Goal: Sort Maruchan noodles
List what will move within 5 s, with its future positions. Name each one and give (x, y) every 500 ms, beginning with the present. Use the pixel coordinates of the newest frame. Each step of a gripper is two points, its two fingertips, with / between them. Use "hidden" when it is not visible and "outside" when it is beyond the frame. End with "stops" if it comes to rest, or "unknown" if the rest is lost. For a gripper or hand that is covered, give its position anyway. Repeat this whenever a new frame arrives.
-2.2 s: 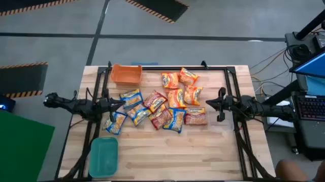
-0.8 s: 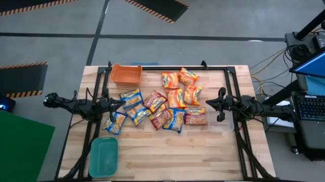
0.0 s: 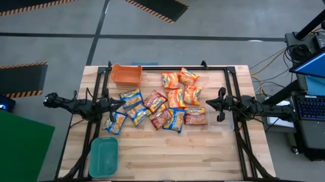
robot's left gripper: (126, 102)/(126, 102) (126, 102)/(126, 102) (126, 102)/(126, 102) (126, 102)/(126, 102) (126, 102)/(126, 102) (126, 102)/(126, 102) (121, 105)/(121, 105) (118, 107)/(118, 107) (128, 108)/(128, 108) (151, 117)/(151, 117) (155, 119)/(155, 119)
robot's right gripper: (204, 103)/(204, 103) (204, 103)/(204, 103) (204, 103)/(204, 103) (204, 103)/(204, 103) (204, 103)/(204, 103) (204, 103)/(204, 103) (205, 101)/(205, 101) (206, 93)/(206, 93) (204, 81)/(204, 81) (196, 83)/(196, 83) (187, 88)/(187, 88)

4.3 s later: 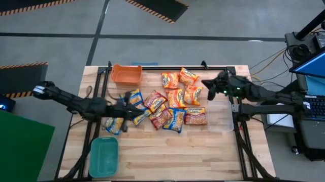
robot's left gripper: (147, 113)/(147, 113) (155, 119)/(155, 119) (155, 121)/(155, 121) (154, 122)/(154, 122) (154, 124)/(154, 124) (154, 125)/(154, 125) (154, 125)/(154, 125) (153, 123)/(153, 123) stops
robot's right gripper: (200, 82)/(200, 82) (190, 85)/(190, 85) (184, 90)/(184, 90) (179, 94)/(179, 94) (173, 102)/(173, 102) (173, 102)/(173, 102) (171, 105)/(173, 102) (161, 114)/(165, 109) (159, 114)/(163, 109) stops

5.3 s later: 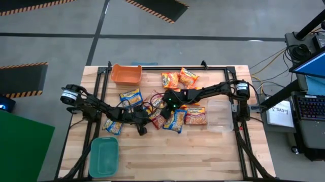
dark red noodle packet: (160, 117) (160, 116) (163, 113) hidden hidden hidden (220, 106) (218, 107) stops
robot's left gripper: (152, 121)/(152, 121) (152, 120)/(152, 120) (152, 121)/(152, 121) (148, 109)/(148, 109) (147, 103)/(147, 103) (149, 104)/(149, 104) stops
robot's right gripper: (160, 114)/(164, 109) (160, 112)/(162, 110) (160, 109)/(160, 109) (172, 103)/(172, 103) (211, 100)/(211, 100) (222, 103)/(222, 103) (217, 105)/(217, 105) (216, 104)/(216, 103) (217, 106)/(217, 102) (206, 100)/(207, 97) (191, 101)/(192, 99)

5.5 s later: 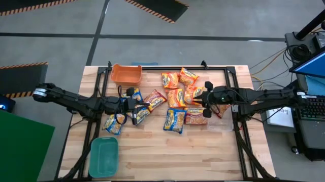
blue noodle packet: (139, 114) (139, 114) (139, 114) (139, 114) (139, 114) (139, 114) (139, 113) (138, 113) (139, 109) (142, 104) (140, 93)
robot's left gripper: (150, 104)/(150, 104) (150, 104)/(150, 104) (150, 104)/(150, 104) (153, 105)/(153, 105) (155, 104)/(156, 106) (150, 105)/(152, 112) (145, 112)/(147, 119) (145, 111)/(148, 117) (143, 112)/(145, 115) (144, 105)/(144, 105) (135, 72)/(135, 72)
robot's right gripper: (193, 101)/(193, 99) (194, 101)/(194, 99) (191, 101)/(191, 99) (199, 99)/(199, 97) stops

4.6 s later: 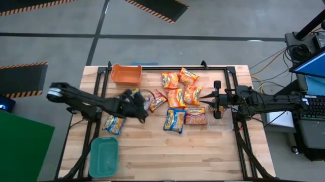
blue noodle packet: (142, 103) (139, 90) (136, 77) (134, 68) (136, 71) (137, 72) stops
robot's left gripper: (143, 98)/(143, 98) (134, 66)/(134, 66) (130, 57)/(130, 57) (135, 63)/(135, 63) (138, 67)/(138, 67) (138, 68)/(138, 68) (136, 61)/(139, 63) (133, 69)/(134, 70) (136, 72)/(136, 72) (141, 67)/(141, 67) (155, 101)/(155, 101)

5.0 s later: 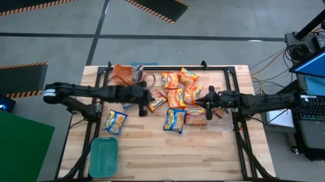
robot's left gripper: (155, 101)/(155, 101) (160, 113)/(160, 113) (172, 104)/(172, 104) (171, 94)/(172, 96) (166, 90)/(171, 94) (168, 92)/(173, 96) (168, 93)/(172, 96) (170, 94)/(171, 95) (171, 93)/(171, 93) (174, 89)/(174, 89) (172, 93)/(172, 93)

